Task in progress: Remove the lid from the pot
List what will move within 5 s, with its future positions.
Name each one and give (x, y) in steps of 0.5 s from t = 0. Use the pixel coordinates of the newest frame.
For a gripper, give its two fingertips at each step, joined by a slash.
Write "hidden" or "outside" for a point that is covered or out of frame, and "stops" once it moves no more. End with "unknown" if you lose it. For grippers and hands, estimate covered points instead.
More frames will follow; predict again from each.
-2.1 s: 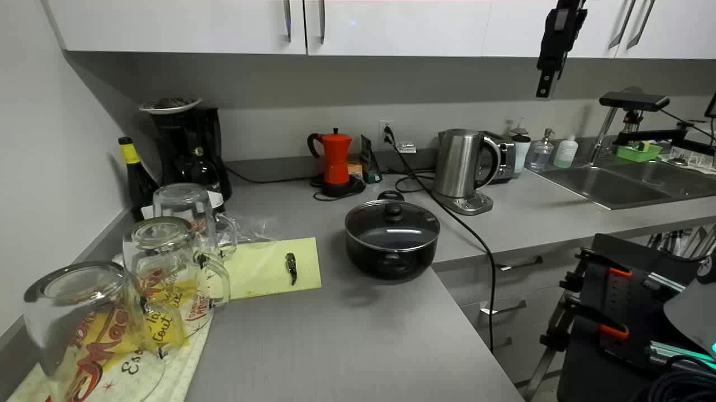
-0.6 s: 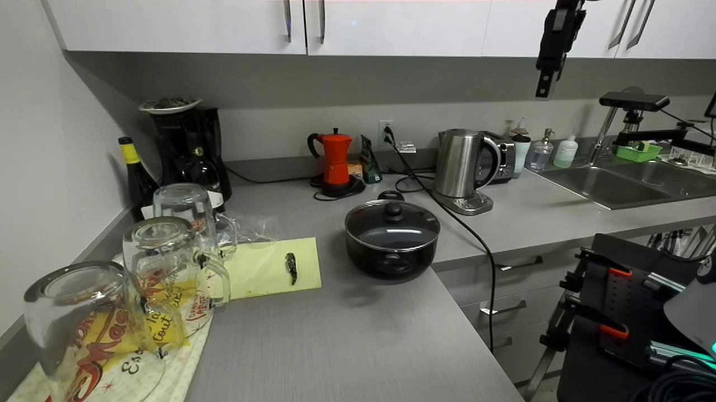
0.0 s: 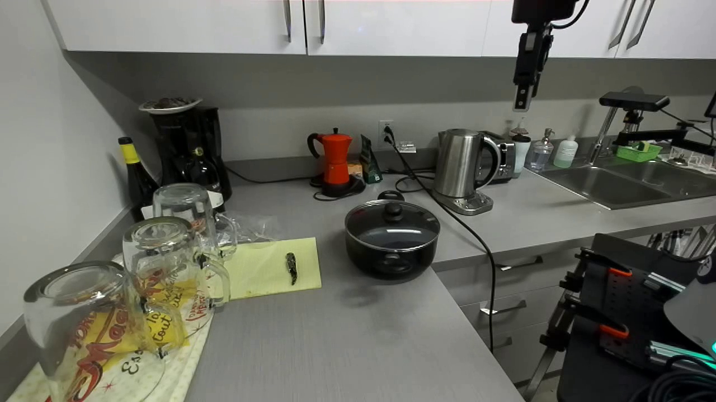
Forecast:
gripper: (527, 96)/(518, 111) (500, 119)/(494, 132) (474, 136)/(467, 152) (447, 151)/(443, 168) (427, 164)/(428, 180) (414, 179)/(418, 194) (403, 193)/(409, 209) (398, 199)/(404, 214) (395, 202)/(403, 216) (397, 208)/(401, 215) (397, 208)/(401, 215)

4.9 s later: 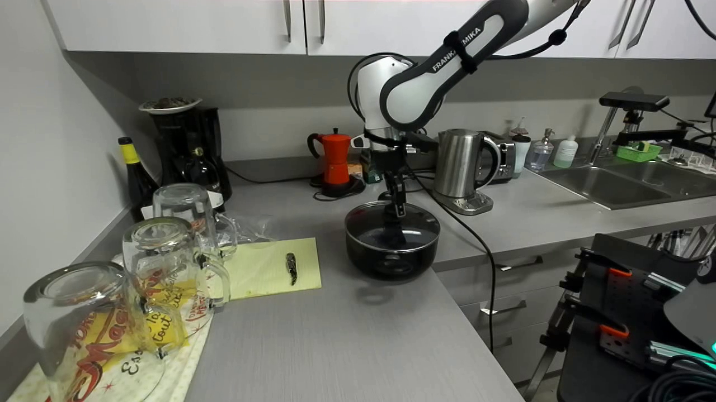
glass pot lid with black knob: (393, 224) (393, 223) (401, 225) (420, 245) (448, 276) (487, 316) (503, 344) (501, 357) (497, 367) (493, 378) (480, 380)
gripper: (397, 208)/(401, 215) (395, 205)/(399, 212) (401, 202)/(407, 210) (419, 220)/(429, 229) (437, 242)/(456, 253) (469, 276)/(496, 286) (485, 304)/(515, 313) (470, 320)/(501, 330) (472, 332)/(502, 340) (469, 344)/(499, 350) (456, 345)/(485, 348)

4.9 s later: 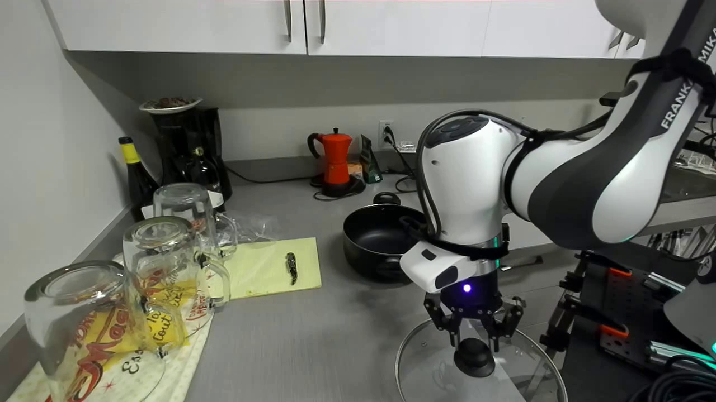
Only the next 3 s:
glass pot lid with black knob: (481, 381) (472, 378) (451, 374) (439, 372) stops
gripper: (458, 346)/(487, 350) (449, 346)/(477, 348) (432, 346)/(458, 347) (424, 345)/(449, 345) (425, 344)/(449, 345) (408, 343)/(456, 344) (408, 341)/(462, 344)

